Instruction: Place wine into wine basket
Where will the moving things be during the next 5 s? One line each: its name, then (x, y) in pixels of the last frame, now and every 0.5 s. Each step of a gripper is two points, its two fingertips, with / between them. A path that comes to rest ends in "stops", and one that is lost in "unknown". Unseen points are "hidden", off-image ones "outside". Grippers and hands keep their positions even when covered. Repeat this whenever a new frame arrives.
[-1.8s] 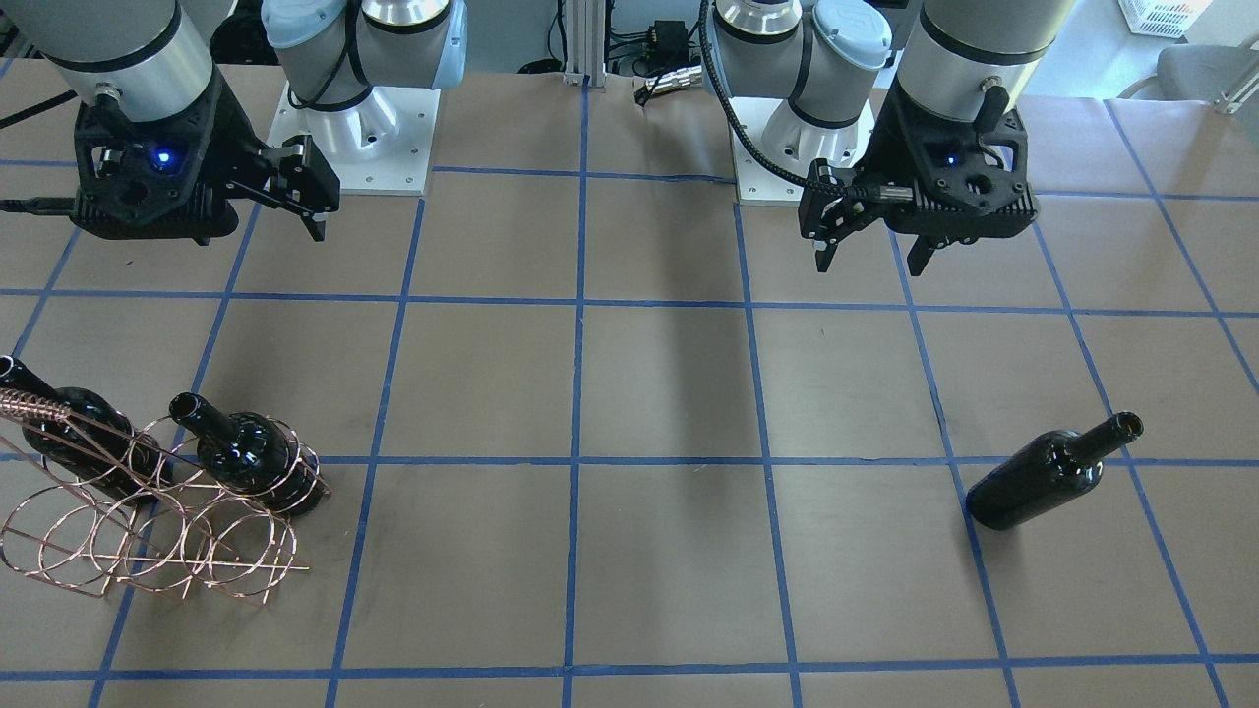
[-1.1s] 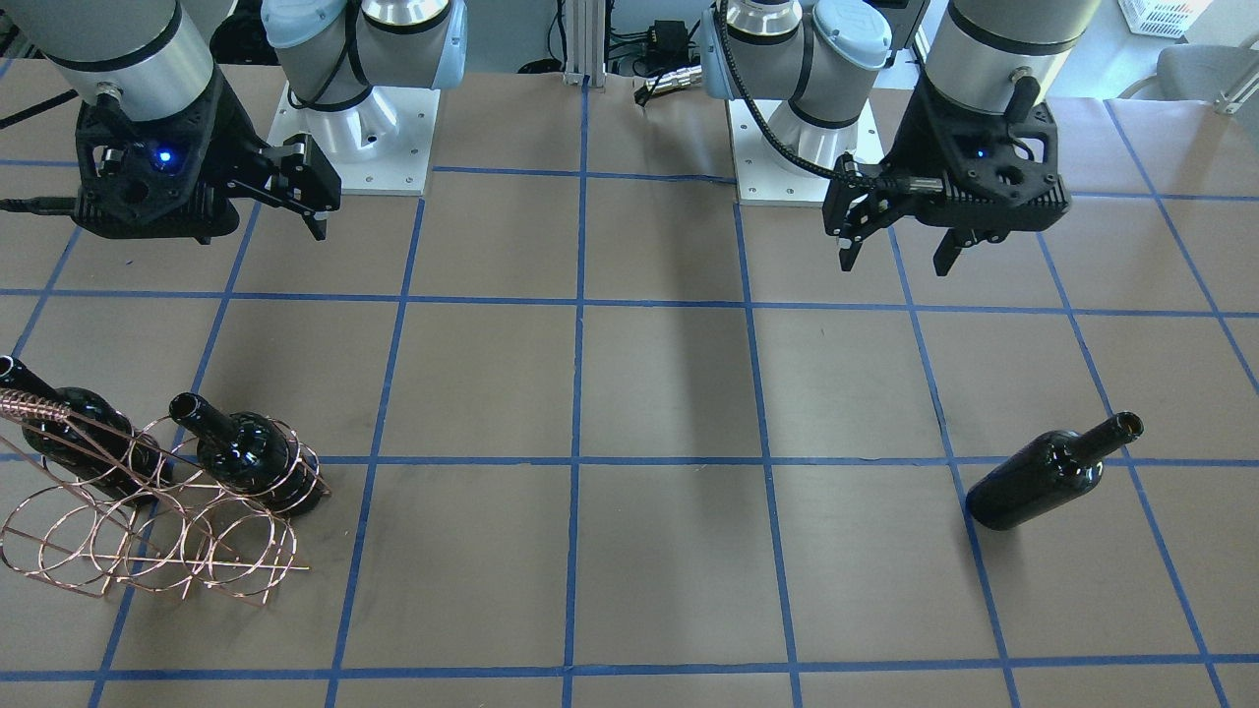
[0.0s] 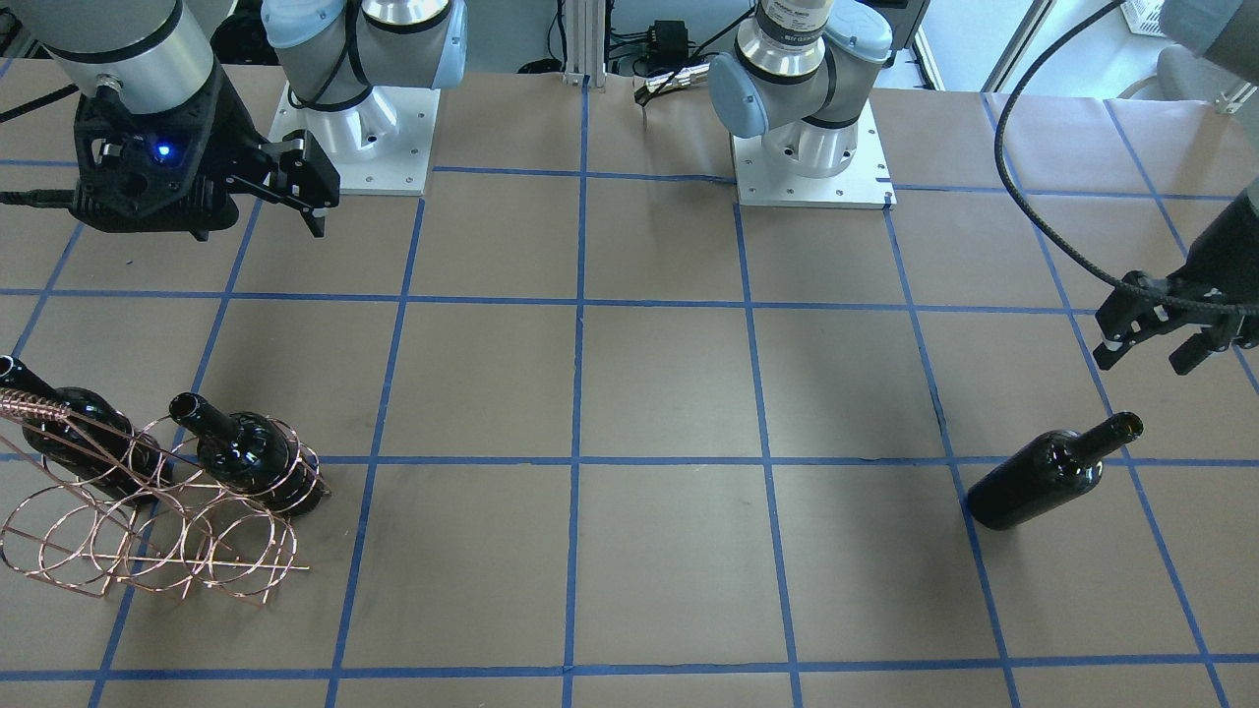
dark wine bottle: (1047, 474) (1047, 474) (1047, 474) (1047, 474) (1047, 474) (1032, 467) (980, 443) (929, 420) (837, 387) (717, 331) (632, 291)
robot's left gripper: (1171, 367)/(1101, 363) (1146, 415)/(1079, 409) (1144, 441)/(1079, 436) (1115, 454)/(1060, 449) (1114, 457)/(1067, 453) (1120, 458)/(1083, 455) (1118, 457)/(1090, 455) (1084, 421)/(1054, 421) (890, 355)/(858, 358) (727, 285)/(698, 292) (649, 255)/(624, 265)

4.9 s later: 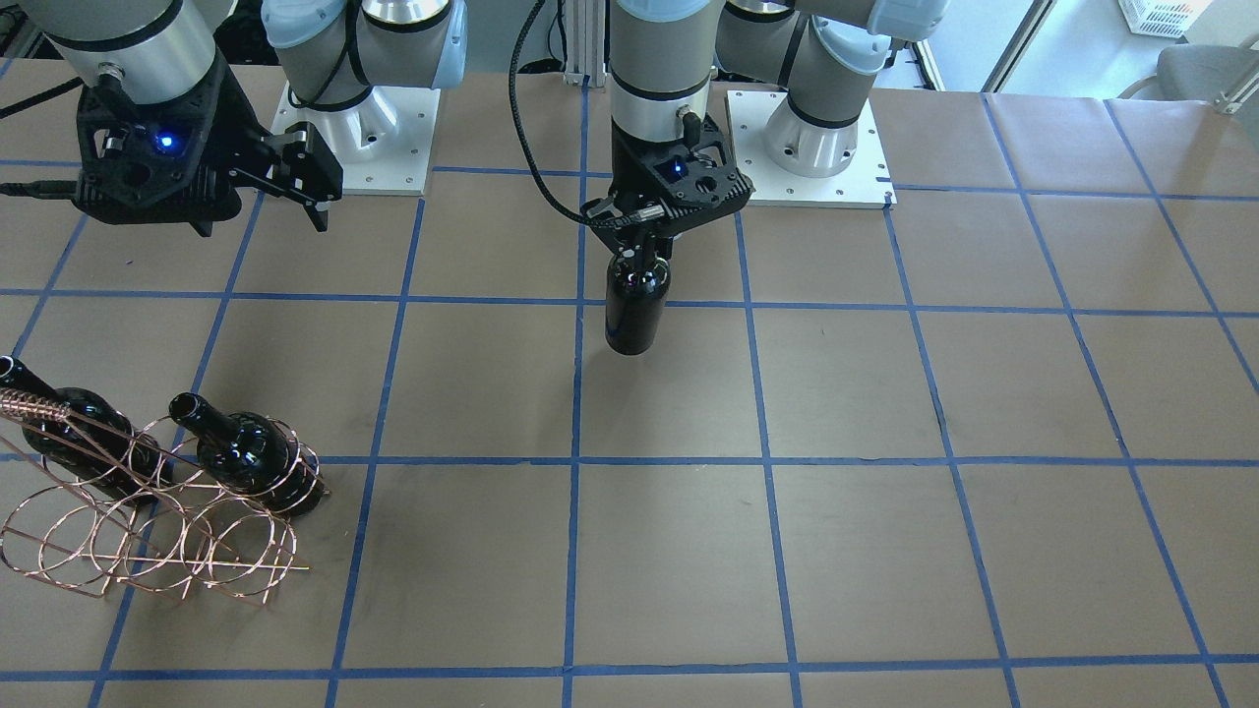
dark wine bottle: (635, 291) (624, 291) (612, 291) stops
robot's left gripper: (662, 257)/(637, 267) (634, 261)/(610, 271) (631, 264)/(607, 274) (630, 266)/(606, 276) (629, 267)/(606, 277) (647, 255)/(596, 275) (745, 238)/(665, 255) (970, 214)/(879, 217) (1111, 207)/(1022, 214) (1188, 196)/(1102, 208) (1192, 194)/(1106, 206)
robot's right gripper: (322, 225)/(216, 229) (319, 227)/(213, 230) (321, 226)/(215, 229) (321, 225)/(215, 229) (322, 225)/(217, 229) (315, 217)/(208, 219) (319, 219)/(213, 222) (387, 220)/(282, 229) (557, 211)/(464, 224) (624, 201)/(539, 210) (648, 212)/(571, 220)

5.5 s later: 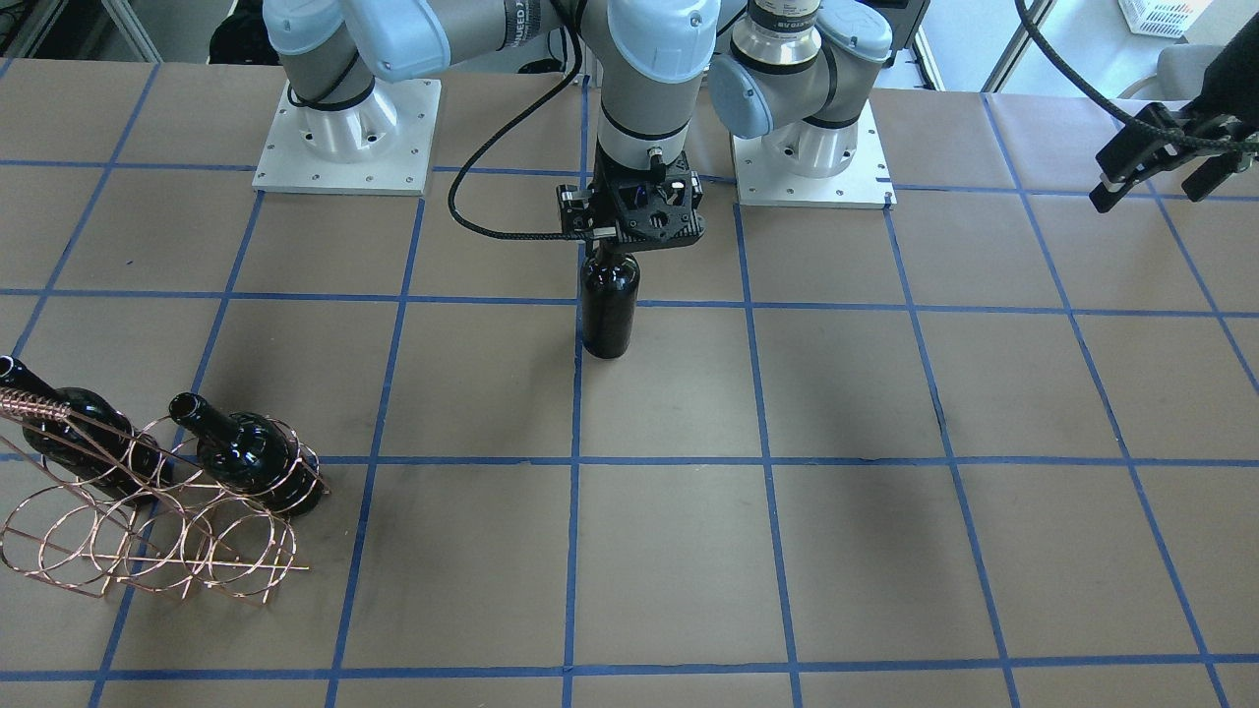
dark wine bottle: (610, 291) (610, 291) (610, 291) (610, 291) (610, 292) (607, 299) (531, 300) (426, 300) (282, 310) (139, 320) (84, 338)
robot's left gripper: (1184, 196)/(1099, 207) (1179, 196)/(1095, 206) (1173, 199)/(1089, 207) (1168, 199)/(1085, 207) (1166, 199)/(1084, 207) (1163, 200)/(1081, 207) (1160, 198)/(1078, 206) (1114, 198)/(1030, 204) (960, 203)/(869, 215) (892, 222)/(796, 231) (922, 236)/(821, 236)
robot's right gripper: (650, 242)/(586, 249) (642, 246)/(594, 252) (641, 244)/(592, 250) (637, 240)/(585, 246) (626, 241)/(594, 245) (621, 245)/(596, 248) (592, 260)/(563, 265) (424, 224)/(390, 229) (237, 183)/(197, 188) (52, 213)/(5, 221) (38, 266)/outside

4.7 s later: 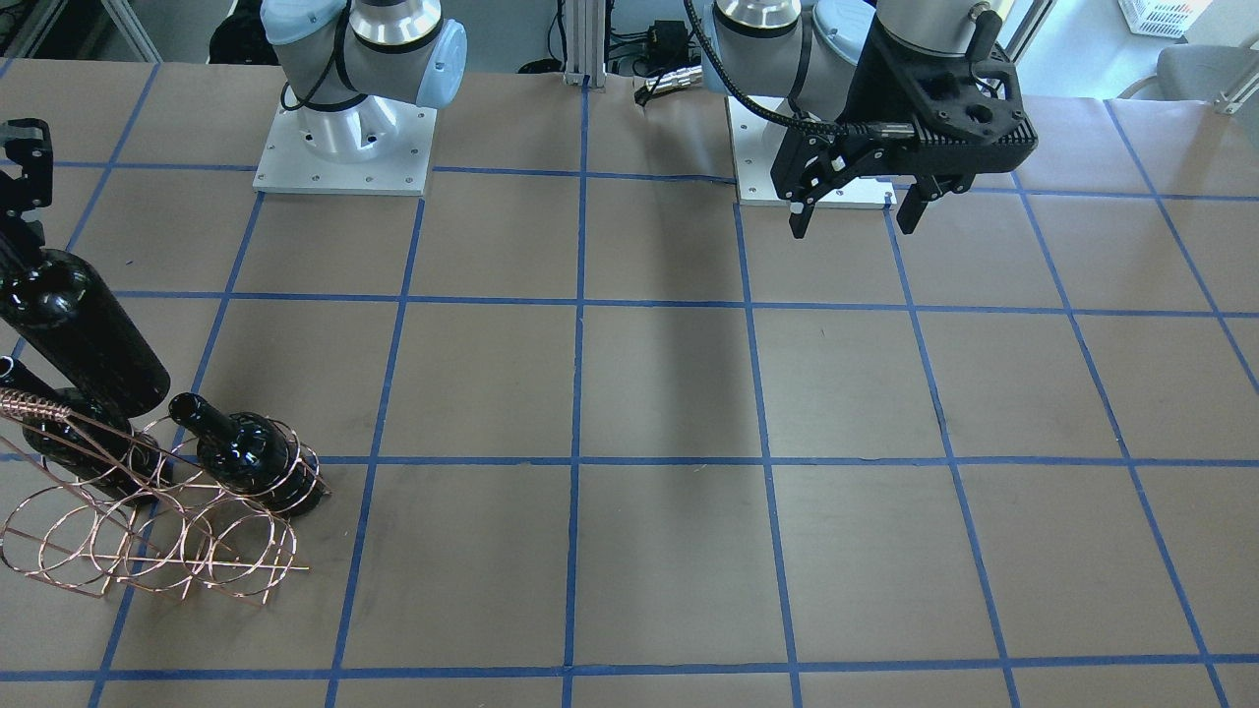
dark wine bottle: (77, 324) (90, 348) (102, 371) (115, 394) (119, 399) (127, 407) (135, 416) (142, 423) (148, 429) (154, 435) (157, 435)
robot's left gripper: (898, 228)/(800, 232) (938, 239)/(836, 238) stops
robot's right gripper: (36, 238)/outside (43, 286)/outside (66, 317)/(22, 328) (77, 328)/(35, 339) (84, 331)/(43, 342) (89, 343)/(50, 354) (97, 357)/(59, 368) (107, 370)/(69, 382) (114, 377)/(78, 389) (127, 379)/(91, 390) (133, 377)/(98, 389)

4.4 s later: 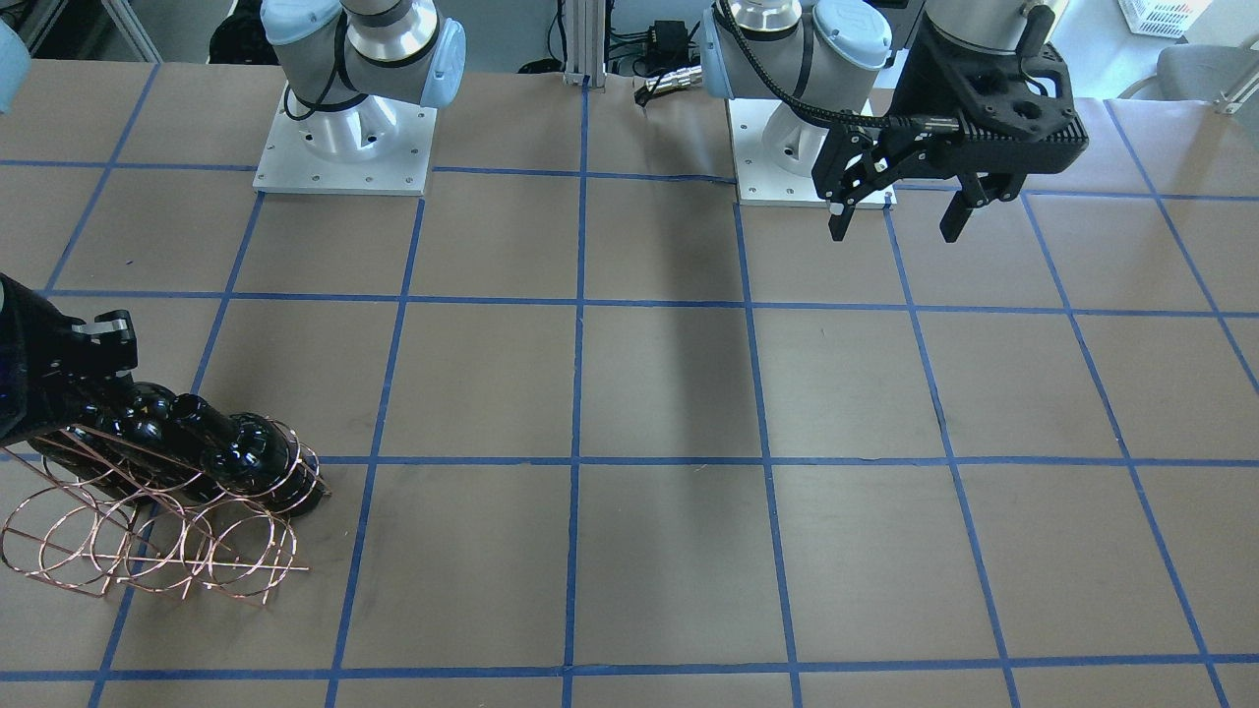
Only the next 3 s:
robot's right gripper: (126, 379)/(90, 390) (131, 378)/(97, 389) (142, 369)/(88, 387) (127, 315)/(12, 345) (183, 263)/(65, 279) (268, 261)/(149, 264) (343, 254)/(232, 253)

